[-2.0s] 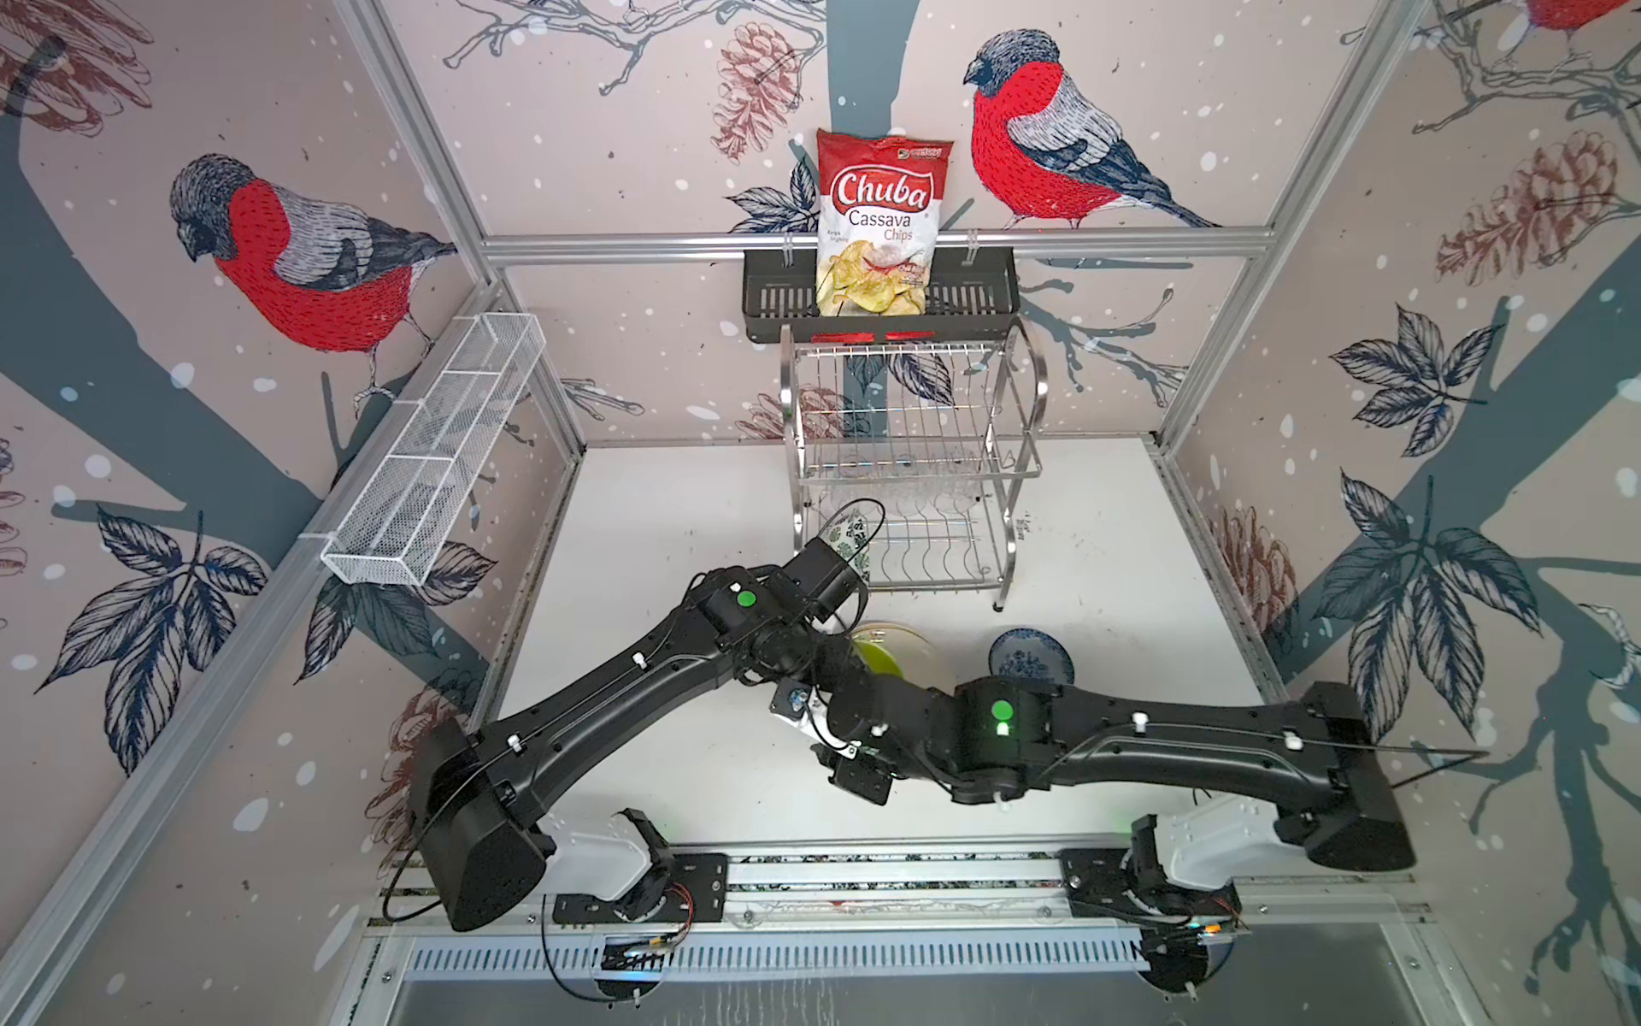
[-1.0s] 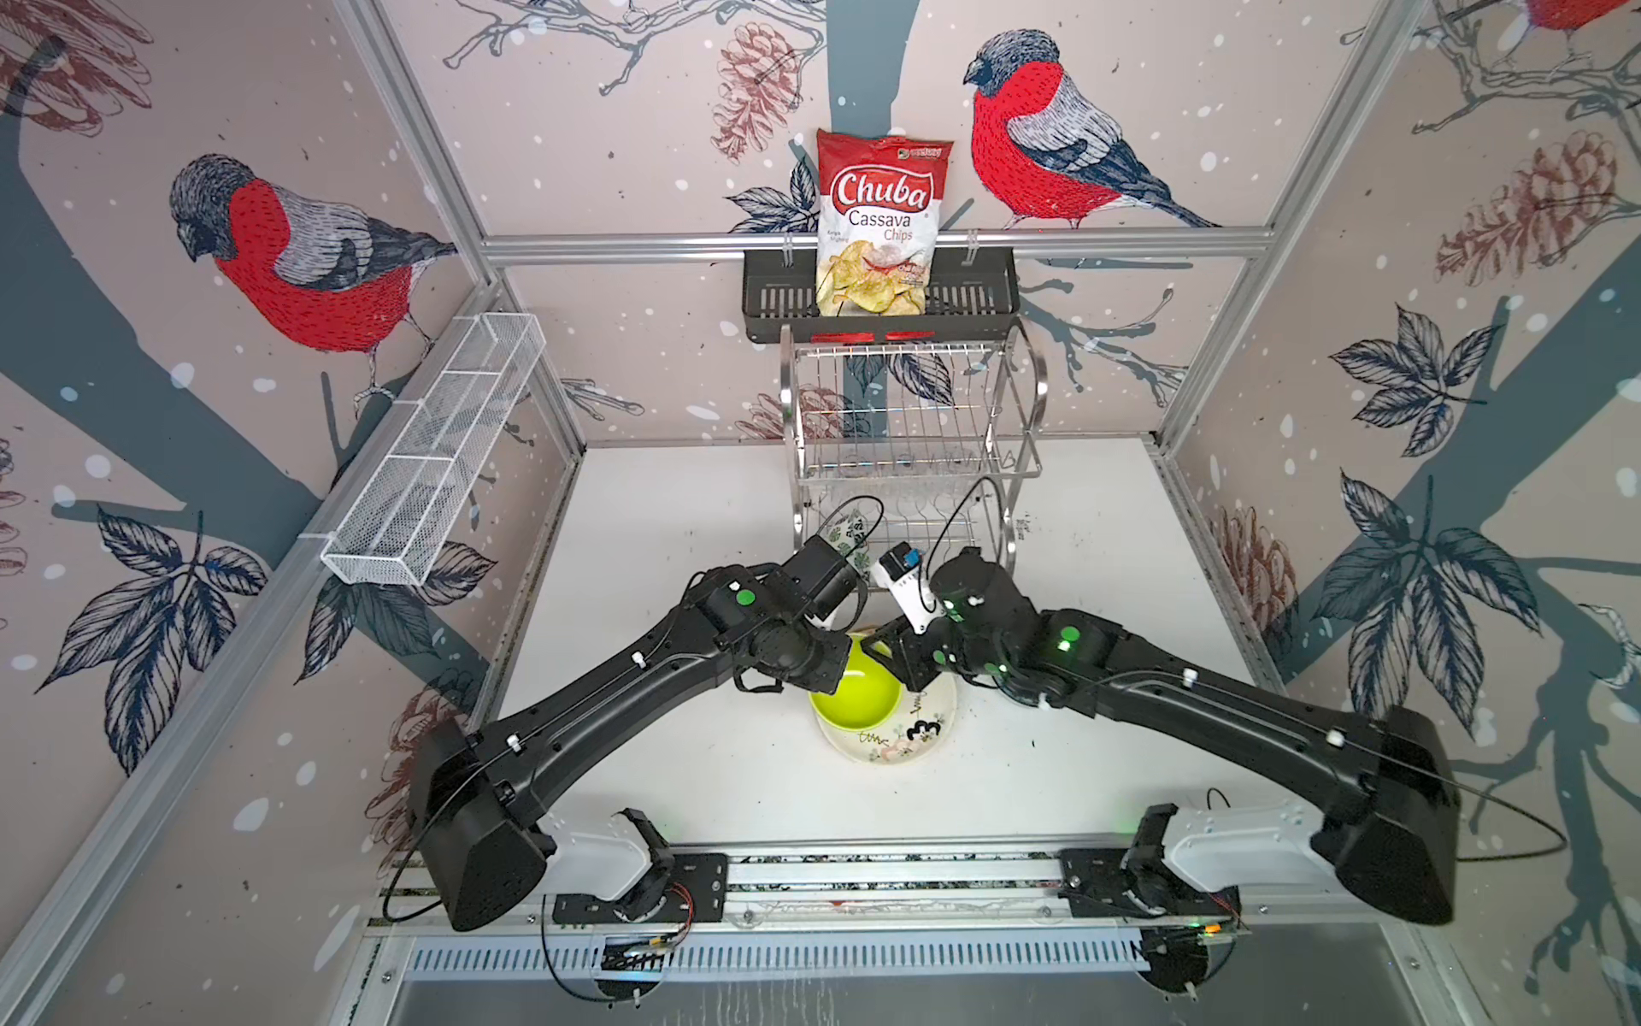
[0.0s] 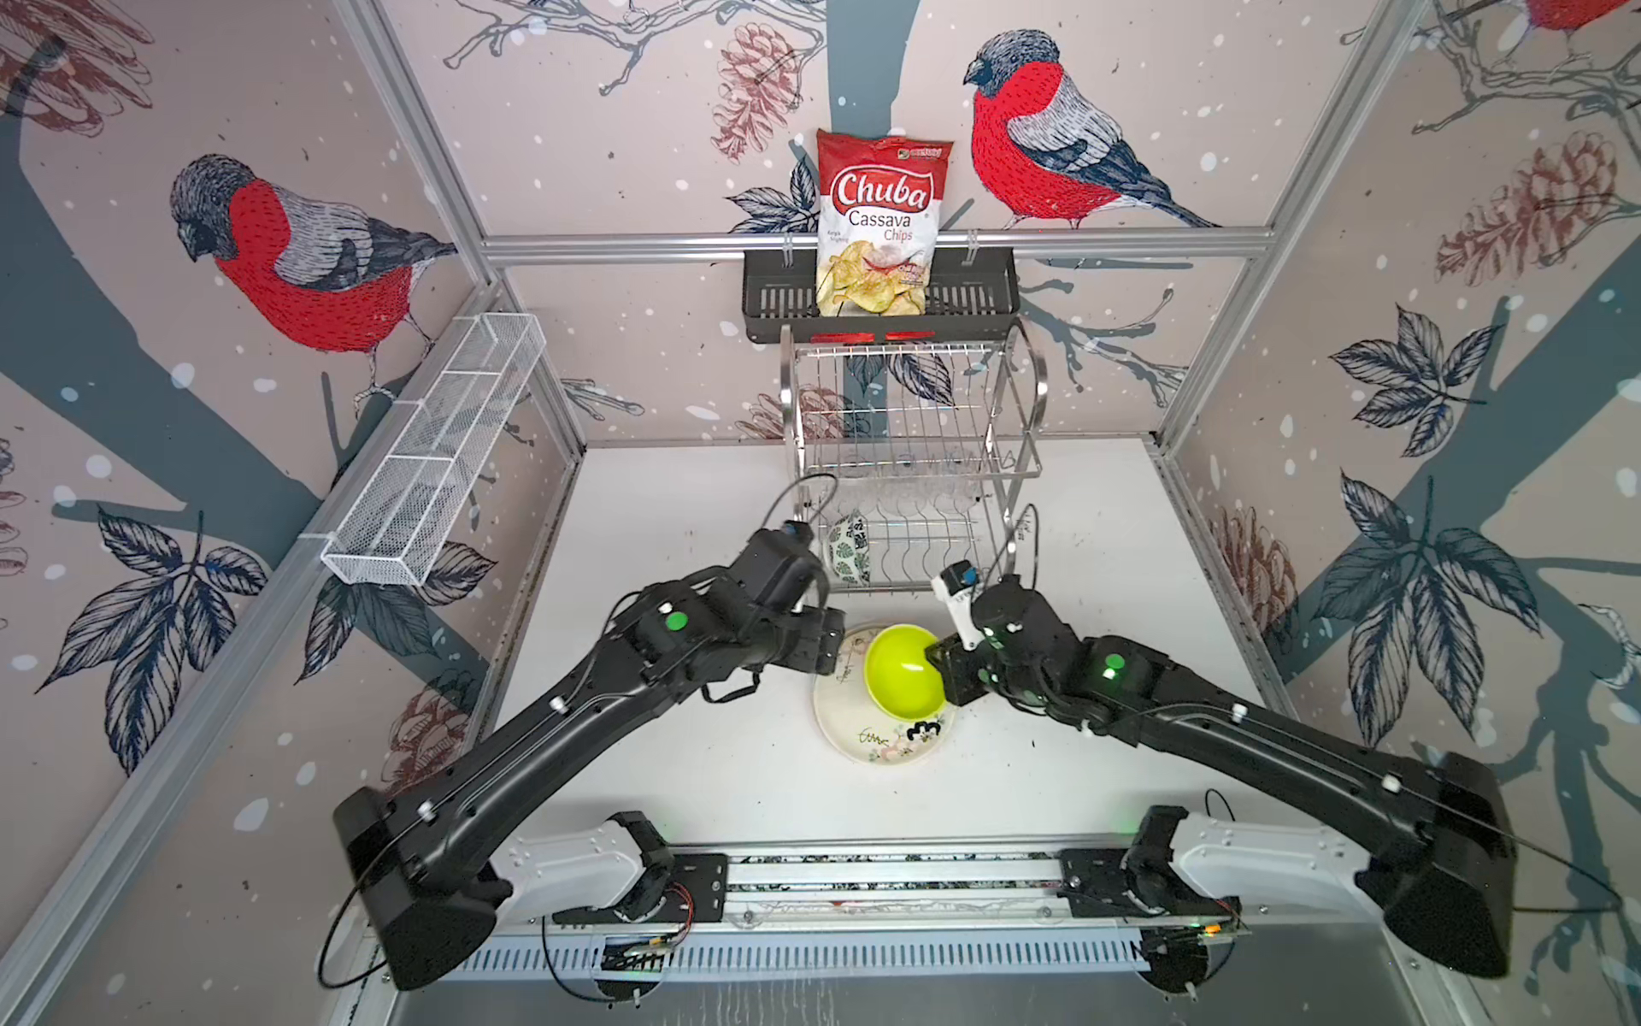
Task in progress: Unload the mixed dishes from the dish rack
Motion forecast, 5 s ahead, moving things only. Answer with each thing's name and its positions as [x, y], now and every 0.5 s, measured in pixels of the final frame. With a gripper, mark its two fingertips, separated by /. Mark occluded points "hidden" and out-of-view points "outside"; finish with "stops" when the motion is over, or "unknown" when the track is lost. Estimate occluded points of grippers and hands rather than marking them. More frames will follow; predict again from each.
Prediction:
lime green bowl: [905, 669] [1031, 649] stops
robot's left gripper: [782, 622]/[841, 635] [738, 611]/[802, 616] [735, 609]/[800, 614] [735, 611]/[800, 616] [735, 613]/[799, 619] [731, 615]/[796, 620] [722, 616]/[786, 611] [725, 597]/[778, 585] [754, 567]/[802, 558] [771, 558]/[805, 551] [790, 547]/[799, 546]
robot's right gripper: [927, 654]/[931, 652] [1059, 655]/[1064, 656] [1050, 667]/[1055, 668] [1053, 666]/[1058, 668] [1054, 662]/[1066, 666] [1056, 612]/[1078, 618] [956, 596]/[979, 594] [890, 581]/[909, 575] [851, 551]/[868, 544] [837, 540]/[851, 534] [829, 534]/[834, 532]

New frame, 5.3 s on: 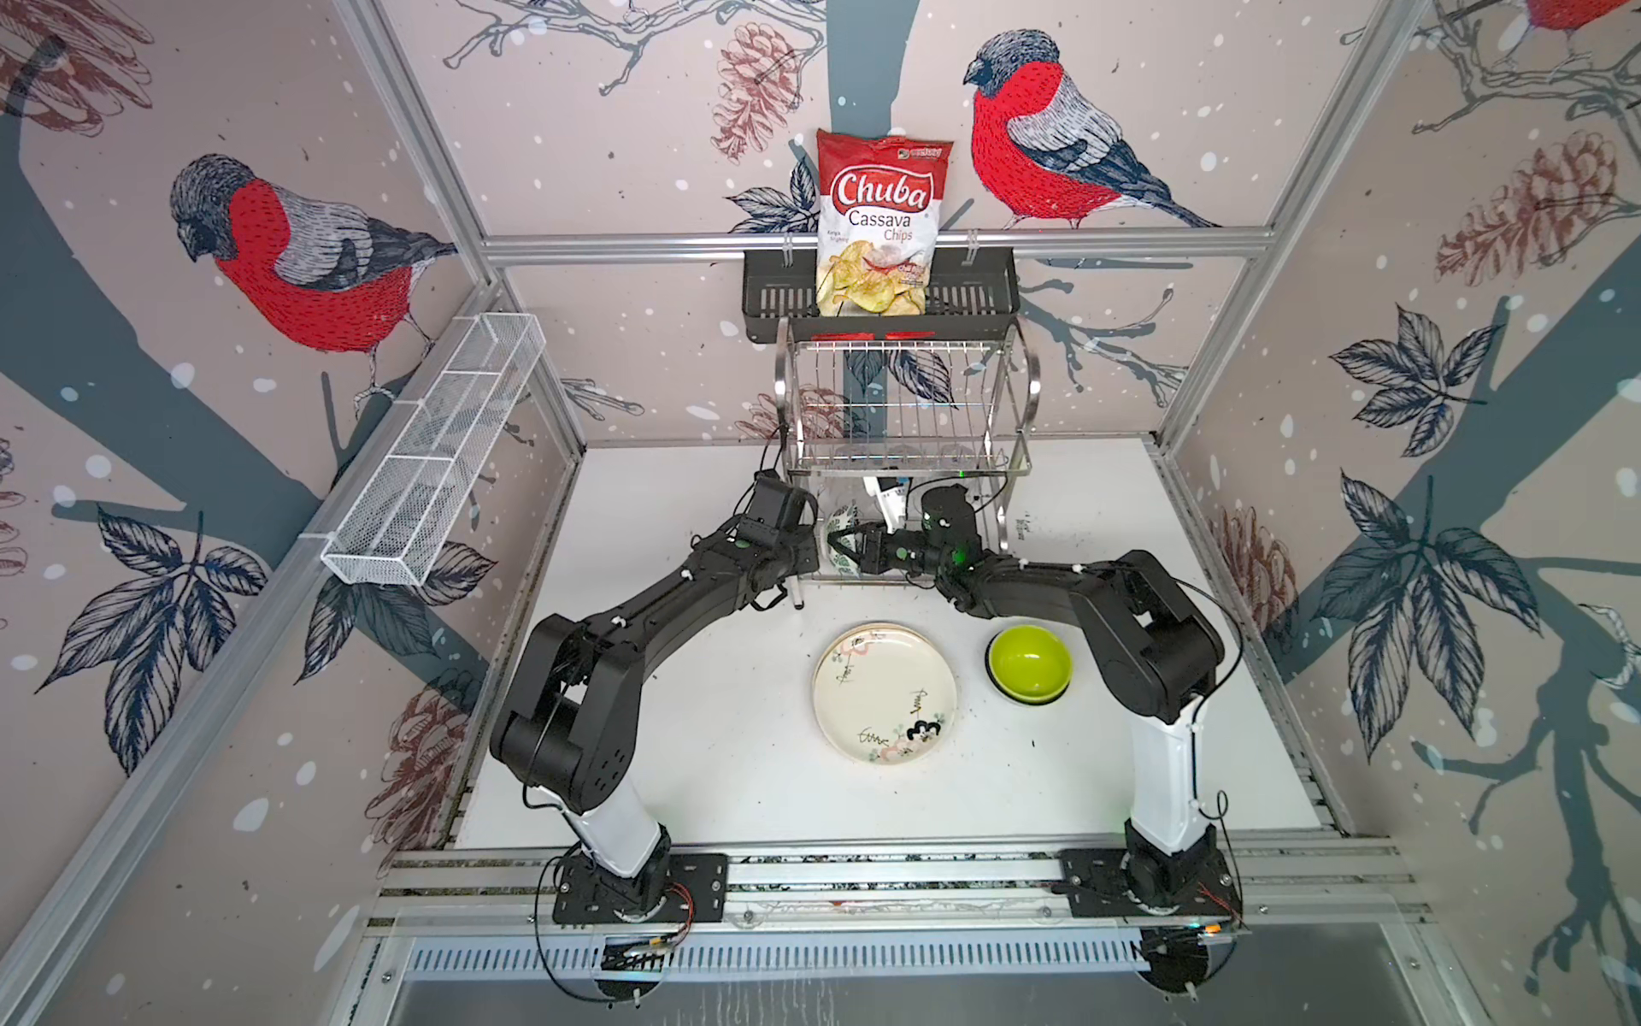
green leaf-patterned bowl: [844, 539] [852, 541] [856, 538] [856, 542] [855, 560] [856, 571] [857, 580] [860, 593] [860, 616] [849, 667] [833, 721]
robot's left gripper: [790, 547]/[800, 546] [791, 550]/[801, 548] [793, 551]/[803, 550] [798, 555]/[808, 553] [787, 564]/[810, 559] [773, 567]/[807, 560] [767, 570]/[803, 562] [764, 571]/[801, 562] [751, 577]/[791, 567] [757, 588]/[803, 580] [795, 641]/[850, 648]
robot's right gripper: [830, 538]/[831, 538] [843, 536]/[844, 536] [848, 529]/[848, 529] [845, 533]/[845, 533] [845, 554]/[845, 554] [843, 565]/[844, 565] [845, 577]/[846, 576] [848, 592]/[849, 592] [850, 621]/[852, 620] [838, 684]/[841, 682] [813, 754]/[816, 750]

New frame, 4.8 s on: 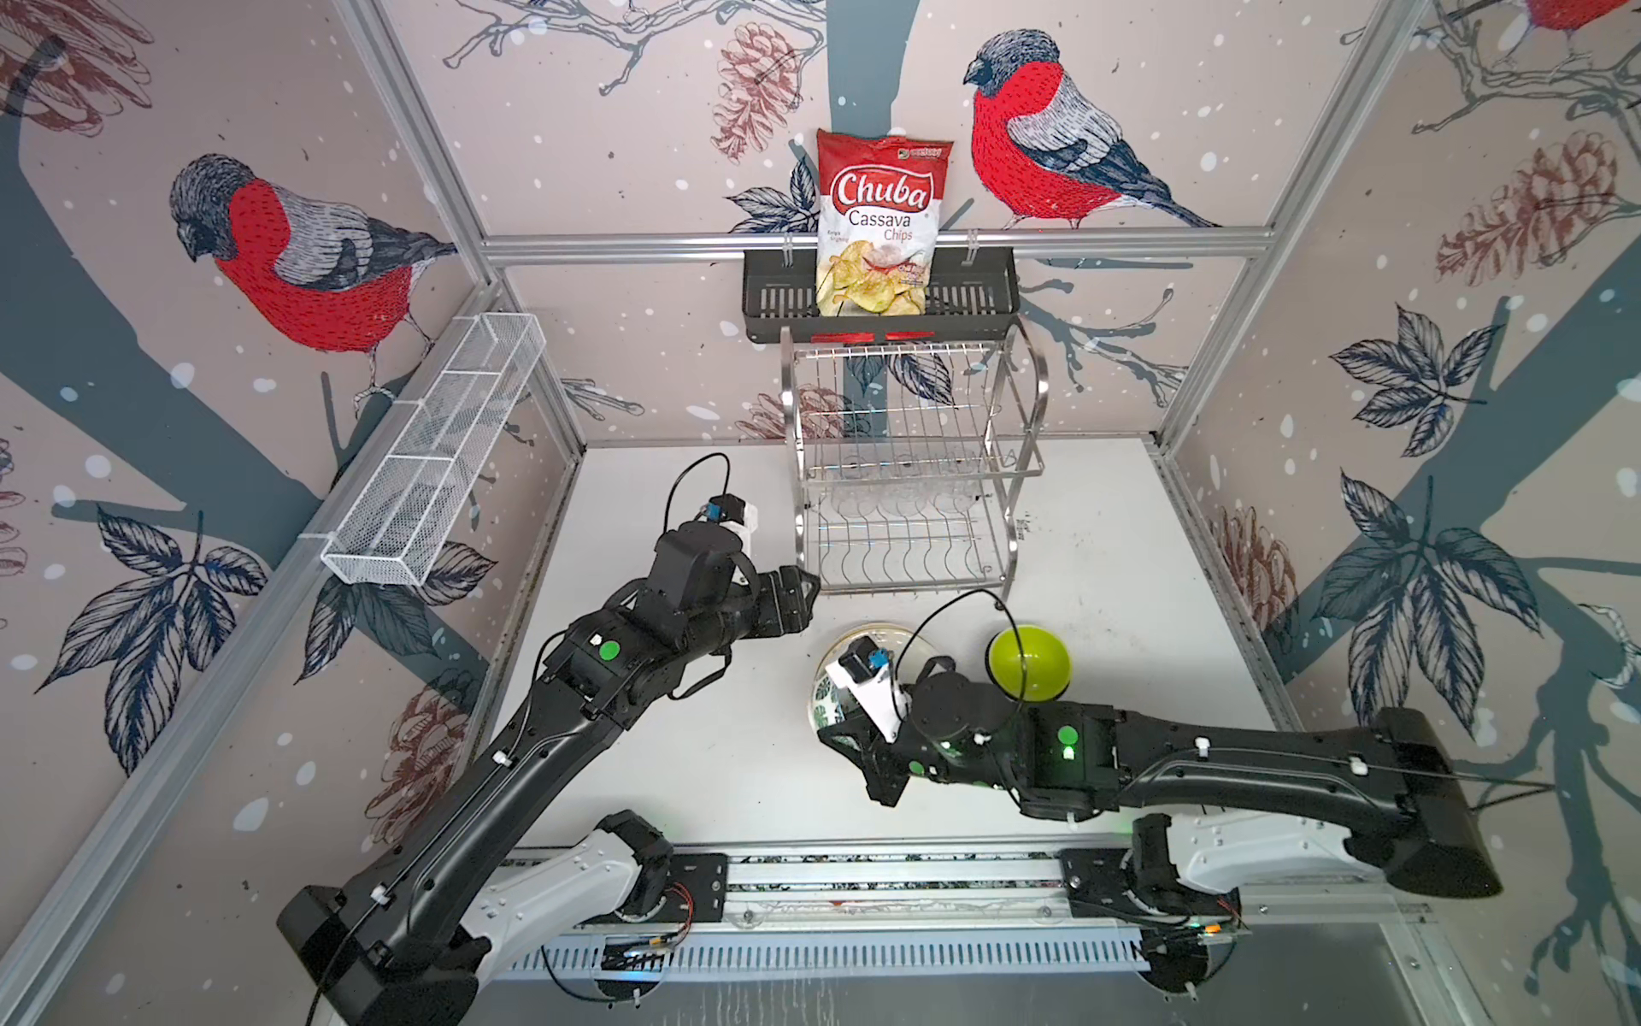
green leaf-patterned bowl: [838, 703] [835, 725] [848, 717] [856, 715] [860, 717] [860, 715] [858, 711] [857, 707] [857, 703] [879, 691] [904, 678]
robot's left gripper: [766, 589]/[819, 584] [796, 681]/[846, 692] [821, 688]/[827, 690] [802, 685]/[806, 686] [826, 679]/[829, 679] [825, 674]/[827, 675] [822, 669]/[824, 670] [819, 670]/[822, 671] [816, 664]/[818, 665] [802, 679]/[804, 680] [793, 644]/[838, 659]
robot's right gripper: [821, 733]/[824, 729] [809, 752]/[812, 748] [816, 757]/[819, 751] [824, 753]/[837, 732] [834, 717]/[854, 693] [909, 655]/[933, 643] [883, 692]/[906, 684] [861, 704]/[881, 695] [871, 705]/[893, 697] [866, 702]/[869, 701] [892, 693]/[895, 693]

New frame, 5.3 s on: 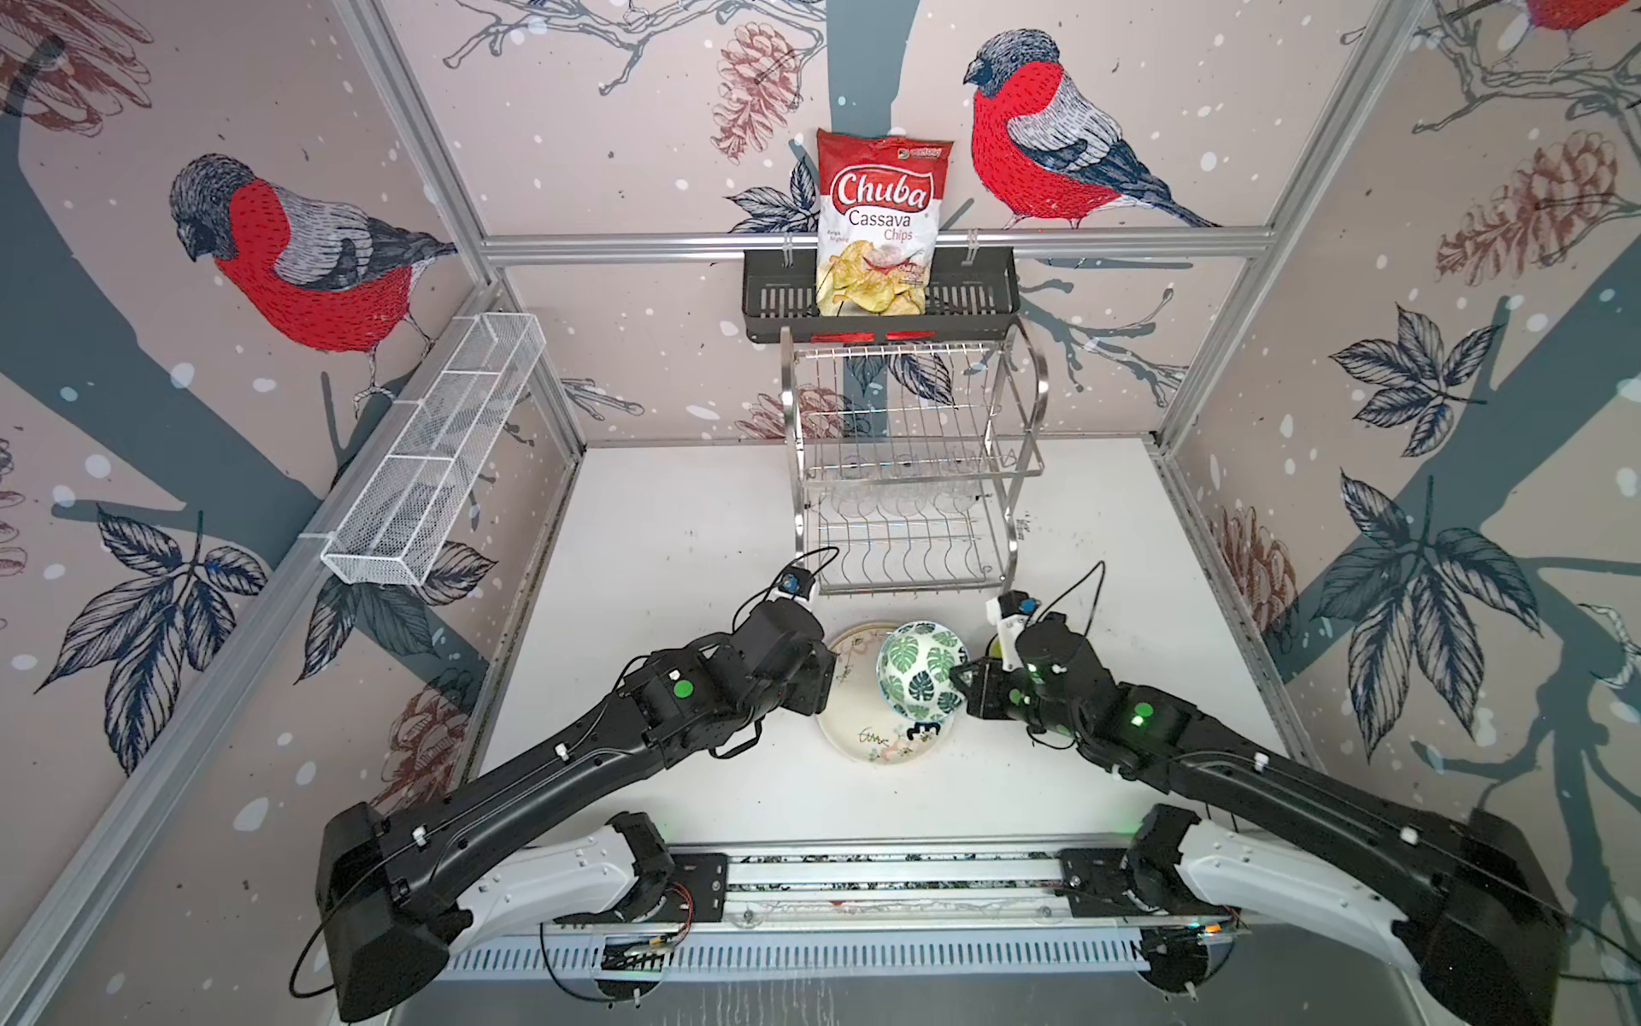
green leaf-patterned bowl: [920, 669] [988, 642] [1023, 636] [1031, 645] stops
robot's left gripper: [786, 646]/[832, 662] [777, 633]/[824, 645] [782, 633]/[829, 644] [781, 633]/[828, 645] [782, 634]/[828, 646] [782, 635]/[828, 646] [783, 634]/[829, 645] [775, 630]/[822, 639] [763, 624]/[811, 630] [765, 611]/[815, 611] [771, 573]/[814, 570]
robot's right gripper: [950, 673]/[953, 673] [1034, 646]/[1037, 648] [1051, 653]/[1054, 654] [1063, 664]/[1066, 667] [1063, 673]/[1066, 675] [1060, 675]/[1063, 677] [1055, 670]/[1067, 679] [1059, 651]/[1079, 664] [1046, 648]/[1070, 659] [974, 628]/[1003, 629] [930, 581]/[963, 577]

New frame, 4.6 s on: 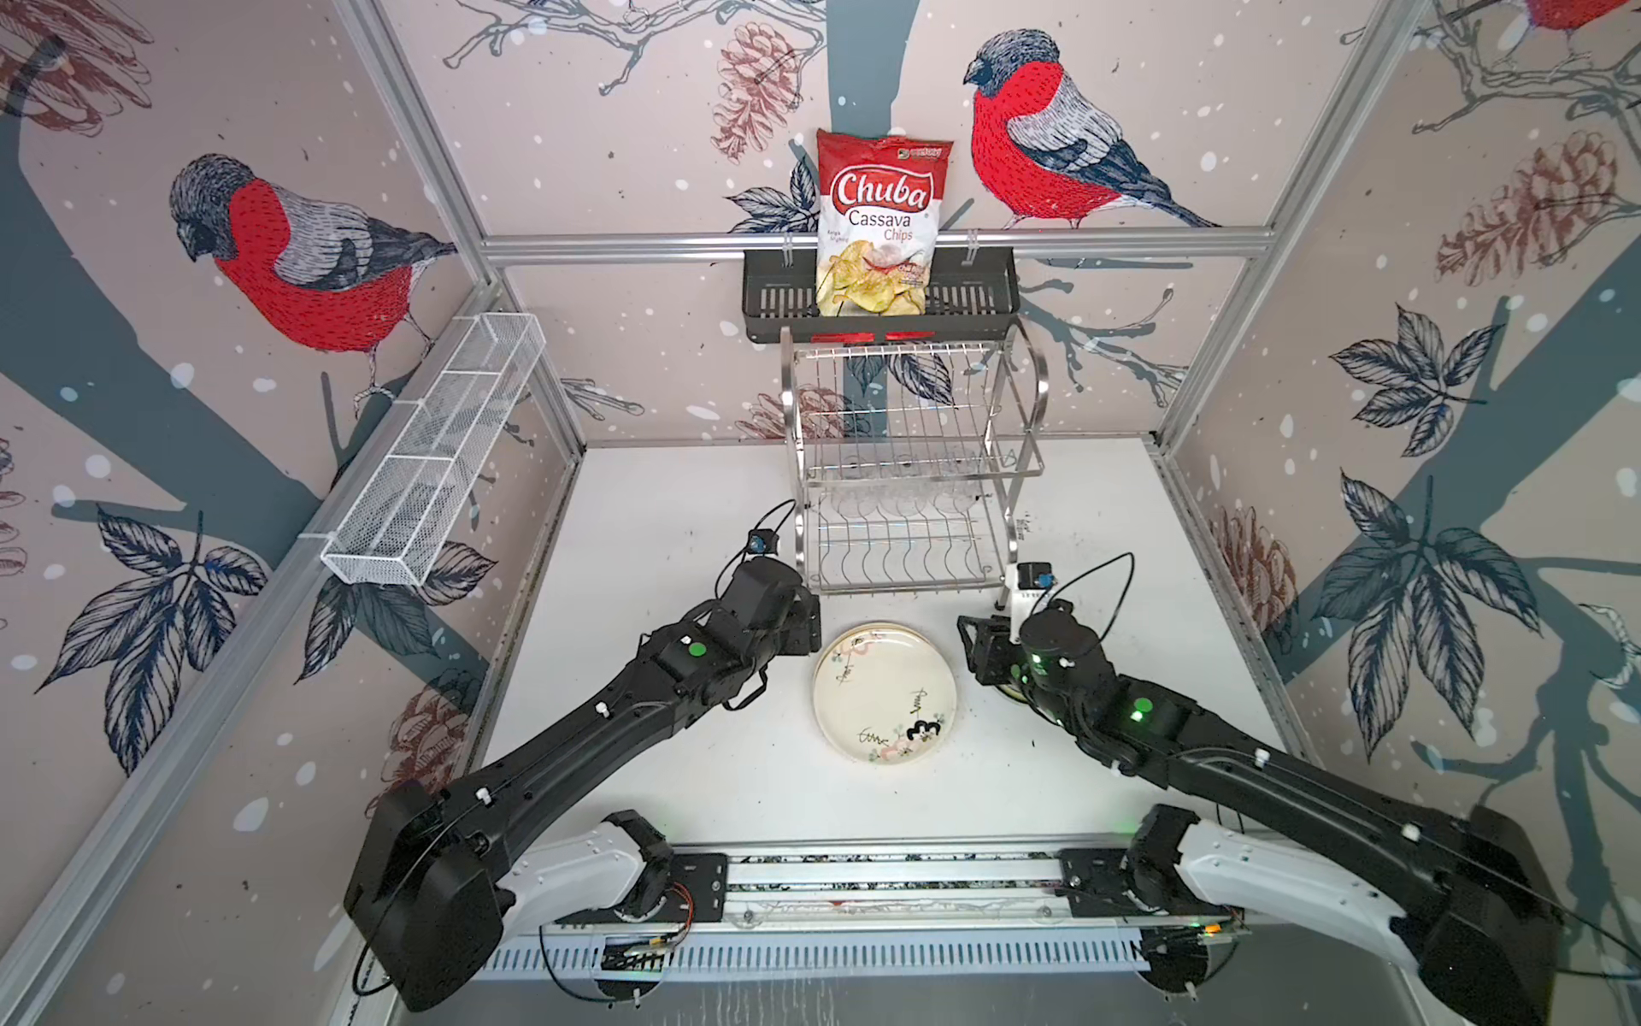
robot's left gripper: [767, 606]/[817, 606] [771, 569]/[812, 565] [794, 554]/[814, 551] stops
robot's right gripper: [960, 621]/[990, 620] [927, 573]/[960, 569] [902, 548]/[933, 542] [893, 523]/[928, 515] [884, 498]/[917, 491] [876, 480]/[911, 472] [869, 460]/[905, 453] [868, 457]/[904, 450] [867, 488]/[910, 480] [867, 477]/[918, 467] [858, 462]/[909, 452]

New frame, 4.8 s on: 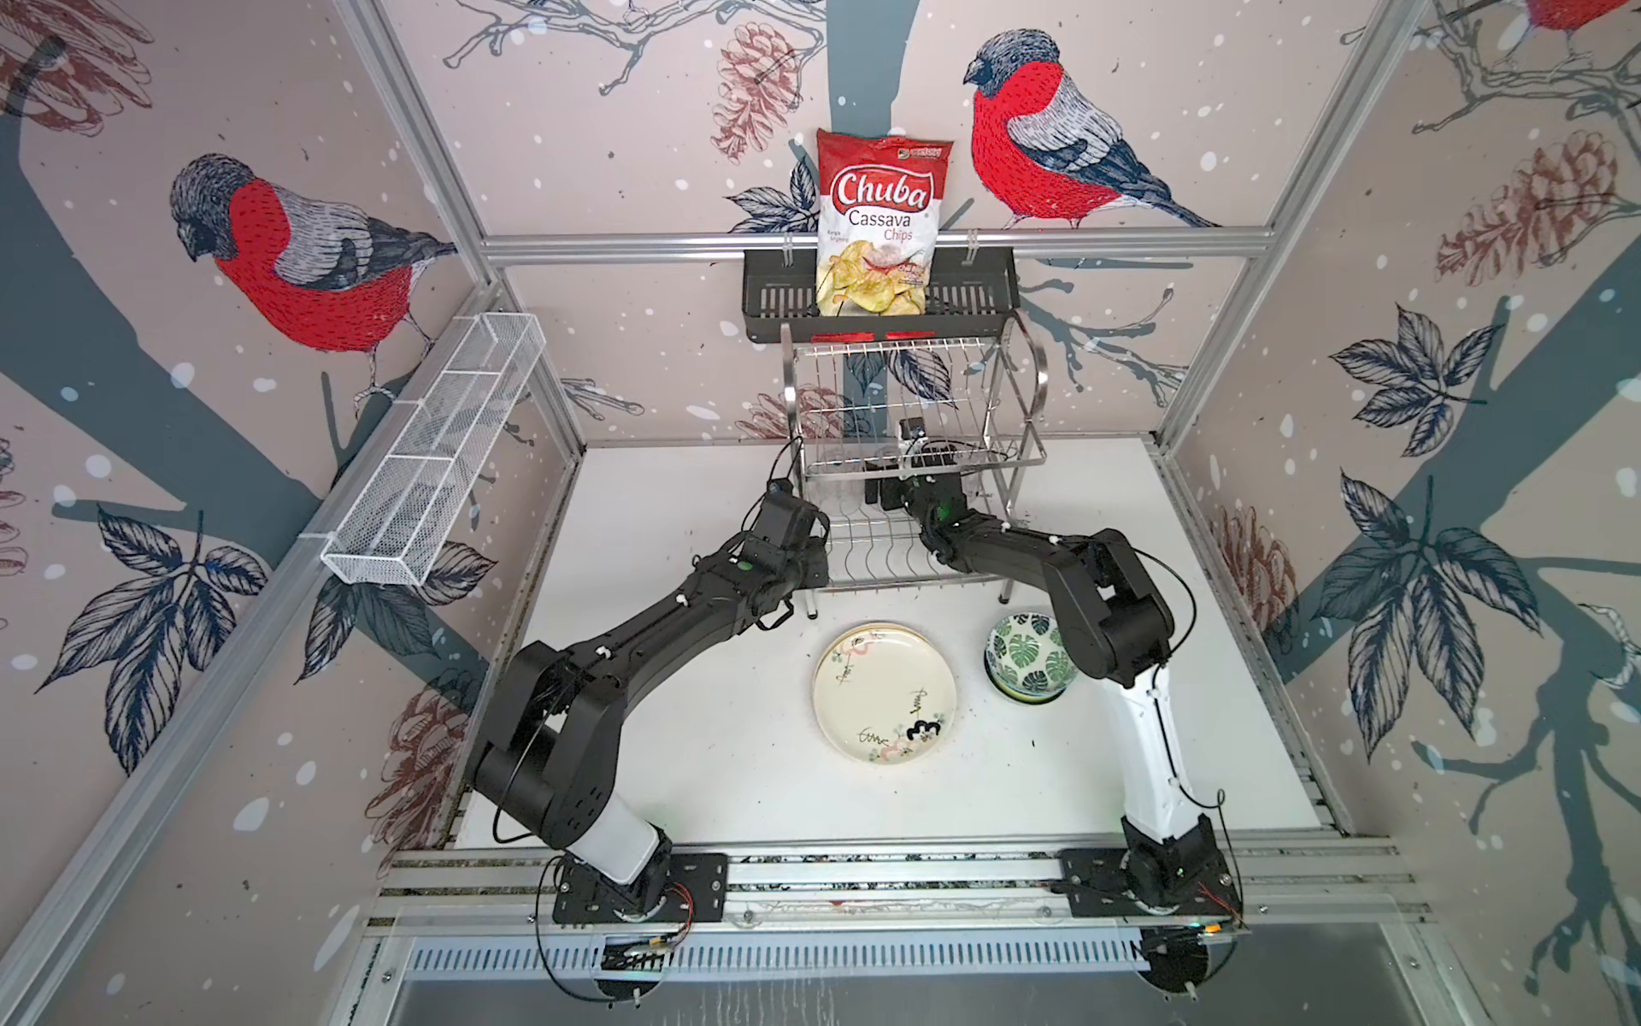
clear glass cup: [877, 495] [877, 496] [877, 498] [878, 506] [879, 514] [894, 527] [913, 541] [928, 574] [937, 602] [928, 647] [926, 659]
robot's left gripper: [804, 556]/[812, 556] [803, 557]/[811, 556] [802, 558]/[810, 557] [802, 559]/[810, 558] [802, 559]/[810, 558] [802, 560]/[811, 559] [798, 562]/[806, 561] [780, 555]/[811, 551] [762, 573]/[797, 567] [834, 636]/[874, 646] [891, 660]/[917, 670]
robot's right gripper: [863, 465]/[914, 455] [857, 458]/[902, 449] [865, 477]/[902, 469] [863, 505]/[900, 495] [865, 511]/[902, 506] [883, 506]/[915, 509] [906, 523]/[934, 529] [928, 547]/[952, 553] [939, 573]/[964, 579] [932, 594]/[951, 609] [928, 606]/[937, 626]

